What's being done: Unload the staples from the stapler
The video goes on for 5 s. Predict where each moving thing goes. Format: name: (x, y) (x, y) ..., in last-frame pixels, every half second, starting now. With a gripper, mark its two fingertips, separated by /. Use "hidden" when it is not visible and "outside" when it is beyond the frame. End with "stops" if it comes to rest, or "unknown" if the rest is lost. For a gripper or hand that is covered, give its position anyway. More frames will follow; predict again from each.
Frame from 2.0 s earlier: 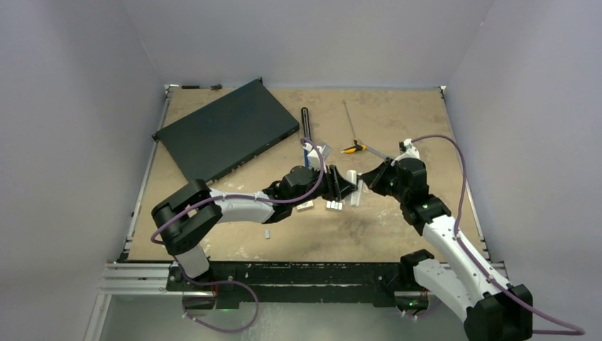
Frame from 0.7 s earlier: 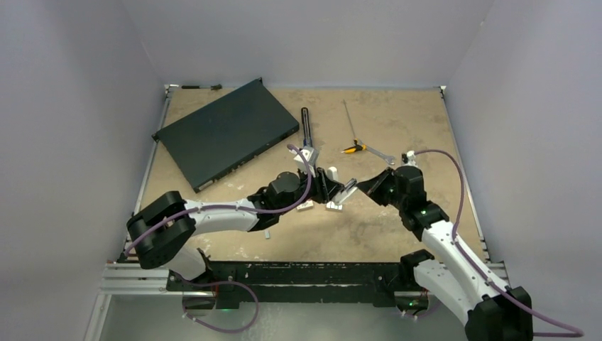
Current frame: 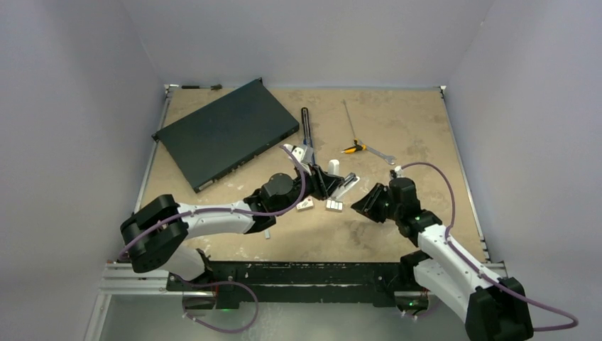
white stapler: (341, 181) (340, 180) (335, 186) (327, 190) (316, 193) (308, 193) (300, 194) (286, 204) (278, 212) (276, 199) (280, 199)
robot's left gripper: (337, 175)/(343, 177) (337, 172)/(343, 175) (331, 182)/(337, 186) (329, 182)/(335, 186) (322, 178)/(327, 182) (312, 175)/(317, 178) (304, 176)/(310, 179) (288, 186)/(296, 188) (277, 199)/(285, 200) (276, 181)/(283, 182) (284, 182)/(289, 185)
robot's right gripper: (352, 206)/(356, 209) (362, 186)/(368, 189) (360, 169)/(362, 170) (337, 192)/(339, 192) (318, 207)/(319, 208) (312, 209)/(314, 210) (319, 207)/(322, 208) (338, 205)/(341, 206) (340, 208)/(343, 209) (329, 209)/(340, 206) (287, 230)/(292, 213)

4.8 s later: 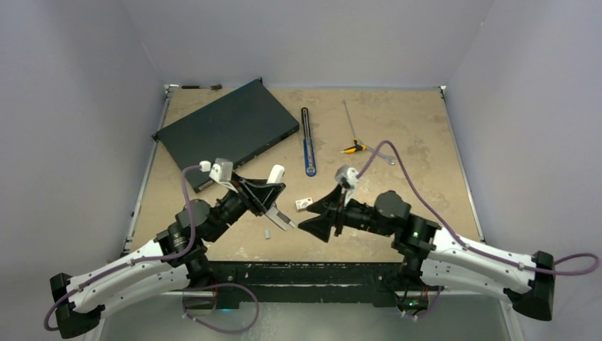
white stapler: (277, 198) (284, 202) (287, 203) (288, 205) (290, 205) (297, 196) (317, 156) (327, 140) stops
robot's left gripper: (279, 180)/(284, 183) (290, 185)/(294, 190) (294, 188)/(297, 193) (297, 193)/(299, 200) (297, 189)/(302, 205) (284, 177)/(295, 196) (231, 164)/(257, 162) (208, 177)/(237, 175) (207, 182)/(237, 181) stops
robot's right gripper: (298, 224)/(306, 209) (284, 233)/(286, 213) (282, 238)/(283, 220) (284, 233)/(284, 226) (286, 234)/(286, 227) (289, 226)/(290, 219) (317, 167)/(323, 166) (330, 150)/(336, 150) (326, 151)/(332, 150) (321, 151)/(332, 149) (322, 132)/(337, 130)

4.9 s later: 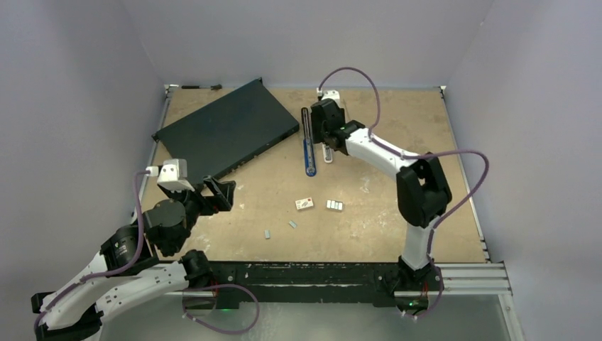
robot's left gripper: (205, 182)/(234, 181) (207, 182)/(237, 181) (209, 185)/(239, 182) (226, 192)/(253, 191) (237, 206)/(265, 203) (230, 202)/(254, 192) (232, 188)/(257, 183) (218, 175)/(246, 173) (209, 173)/(237, 170) stops
robot's right gripper: (320, 135)/(336, 133) (335, 157)/(353, 157) (336, 163)/(355, 163) (341, 174)/(358, 175) (309, 209)/(324, 205) (280, 222)/(291, 217) (288, 228)/(300, 222) (293, 219)/(304, 212) (288, 220)/(297, 213) (288, 227)/(296, 219) (290, 226)/(294, 222)

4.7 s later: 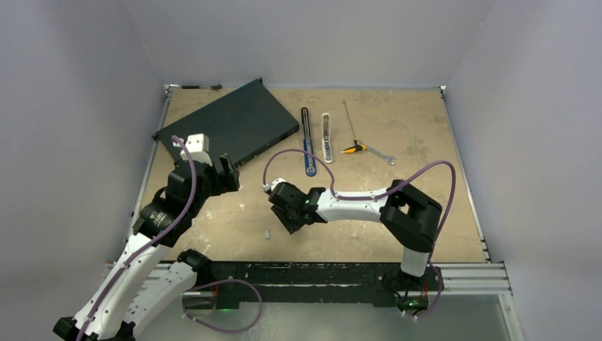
robot's right gripper: (289, 227)/(295, 221) (291, 225)/(293, 223) (304, 213)/(306, 212) (334, 203)/(336, 203) stops

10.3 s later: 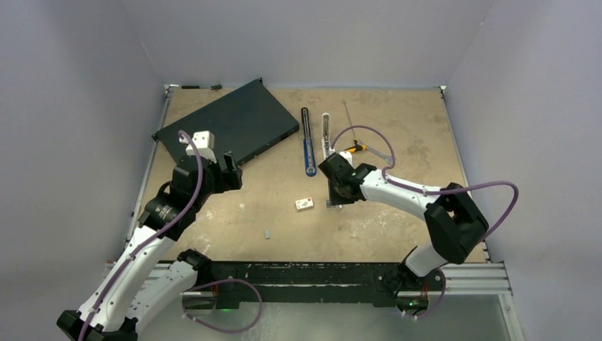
robot's right gripper: (335, 201)/(341, 201) (339, 201)/(339, 201) (339, 204)/(340, 204) (338, 205)/(339, 205) (338, 204)/(339, 203) (311, 204)/(315, 203) (266, 235)/(277, 230) (263, 237)/(272, 234) (264, 235)/(269, 233) (275, 232)/(277, 231) (322, 207)/(324, 207)

